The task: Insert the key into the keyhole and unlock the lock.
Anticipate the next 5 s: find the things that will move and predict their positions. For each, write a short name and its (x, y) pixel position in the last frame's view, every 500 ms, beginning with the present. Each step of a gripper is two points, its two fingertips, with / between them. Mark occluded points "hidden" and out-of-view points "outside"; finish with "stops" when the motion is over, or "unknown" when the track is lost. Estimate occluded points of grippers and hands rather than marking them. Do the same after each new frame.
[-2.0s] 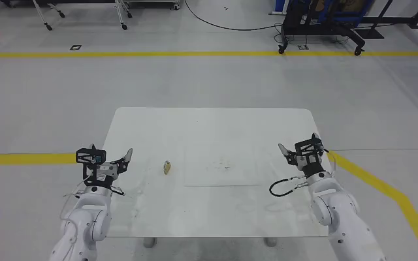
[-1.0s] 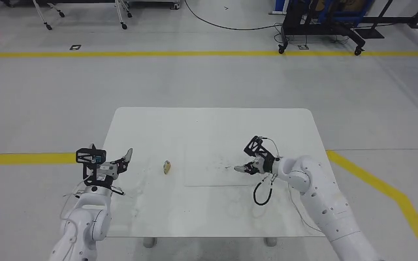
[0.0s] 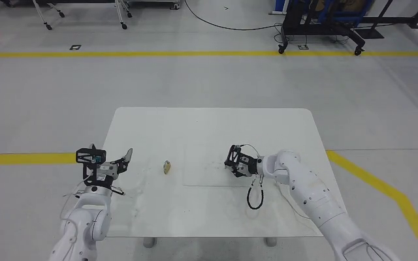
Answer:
small silver key: (227, 168) (234, 158) (244, 146) (243, 147) (240, 149) (238, 151) (236, 153) (236, 154) (236, 155) stops
robot's left gripper: (93, 146)/(135, 150) (93, 146)/(135, 150) (93, 146)/(135, 150) (123, 138)/(163, 152) (194, 127)/(188, 141) (224, 145)/(225, 160) (226, 151)/(232, 166) (233, 154)/(236, 158) (234, 156)/(234, 156) (231, 155)/(231, 155) (229, 155)/(229, 155)
robot's right gripper: (225, 166)/(225, 166) (232, 156)/(232, 156) (245, 144)/(246, 144) (243, 145)/(243, 144) (242, 141)/(242, 141) (238, 149)/(238, 149) (238, 150)/(238, 150) (238, 150)/(238, 150) (235, 155)/(235, 155) (236, 156)/(236, 156) (236, 158)/(236, 158)

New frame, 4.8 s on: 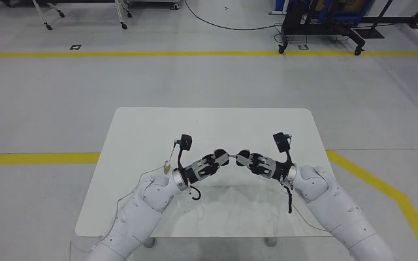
robot's left gripper: (229, 154)/(229, 154) (228, 153)/(230, 157) (226, 152)/(231, 162) (230, 156)/(230, 156) (229, 158)/(229, 158) (231, 159)/(231, 160) (207, 143)/(217, 157) (156, 163)/(181, 190) (149, 158)/(175, 181) (157, 155)/(178, 171) (163, 159)/(175, 169)

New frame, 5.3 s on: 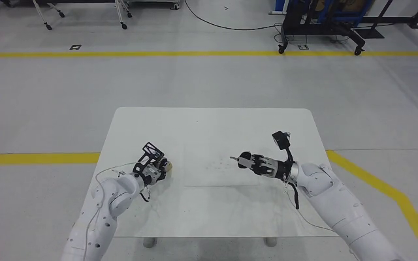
small silver key: (235, 159) (235, 159) (235, 159) (235, 159) (235, 158) (237, 153) (237, 151) (236, 151) (235, 151) (245, 143) (251, 138)
brass padlock: (167, 166) (168, 165) (177, 164) (186, 163) (194, 161) (197, 155) (202, 150) (209, 146) (215, 141) (223, 138) (225, 136)
robot's left gripper: (168, 163)/(169, 163) (169, 160)/(169, 160) (182, 156)/(182, 156) (184, 154)/(185, 155) (201, 154)/(201, 154) (206, 158)/(206, 158) (210, 141)/(210, 141) (221, 137)/(221, 136) (221, 137)/(221, 136) (231, 133)/(231, 133) (228, 131)/(228, 130)
robot's right gripper: (237, 159)/(237, 159) (237, 159)/(237, 159) (237, 159)/(237, 159) (237, 159)/(237, 159) (237, 159)/(237, 159) (238, 155)/(238, 154) (247, 146)/(247, 146) (245, 147)/(245, 147) (245, 147)/(245, 147) (253, 141)/(253, 141) (252, 139)/(252, 139)

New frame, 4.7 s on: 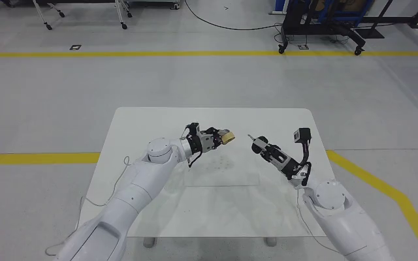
small silver key: (251, 138) (251, 138) (242, 146) (240, 147) (239, 148) (239, 148) (240, 148) (240, 147) (240, 147) (239, 147) (235, 146)
brass padlock: (226, 136) (225, 136) (229, 142) stops
robot's right gripper: (254, 139)/(254, 139) (252, 139)/(252, 139) (245, 147)/(245, 148) (242, 148)/(242, 148) (241, 150)/(241, 150) (241, 149)/(241, 149) (241, 148)/(241, 148) (241, 148)/(241, 148) (241, 148)/(241, 148) (239, 147)/(239, 148) (241, 134)/(242, 153)

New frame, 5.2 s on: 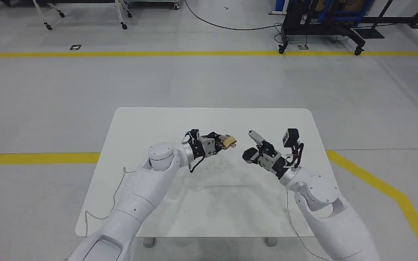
small silver key: (233, 144) (235, 149) (235, 149) (233, 147) (233, 140) (234, 134) (233, 134) (233, 135) stops
brass padlock: (228, 142) (229, 147) (231, 147) (229, 145) (229, 137) (229, 129) (228, 129) (227, 131) stops
robot's left gripper: (230, 137)/(230, 137) (236, 144)/(236, 144) (238, 144)/(238, 144) (238, 143)/(238, 142) (233, 131)/(233, 131) (230, 123)/(230, 123) (228, 125)/(228, 125) stops
robot's right gripper: (252, 131)/(245, 153) (245, 139)/(237, 149) (234, 150)/(234, 150) (232, 147)/(232, 147) (244, 139)/(234, 152) (257, 130)/(238, 152) (239, 133)/(233, 145) (237, 134)/(233, 142) (235, 136)/(233, 141) (235, 137)/(234, 137) (236, 138)/(236, 139)

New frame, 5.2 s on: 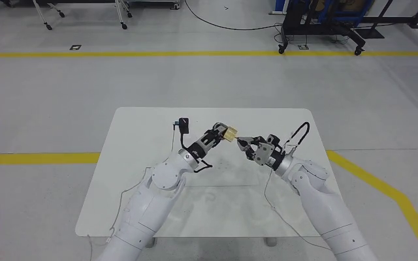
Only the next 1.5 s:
brass padlock: (229, 133) (227, 142) (226, 150) (225, 157)
robot's left gripper: (226, 125)/(226, 125) (225, 128)/(225, 127) (225, 157)/(233, 152) (219, 159)/(238, 144)
robot's right gripper: (237, 137)/(237, 138) (254, 124)/(241, 146) (289, 117)/(255, 143) (289, 117)/(255, 143)

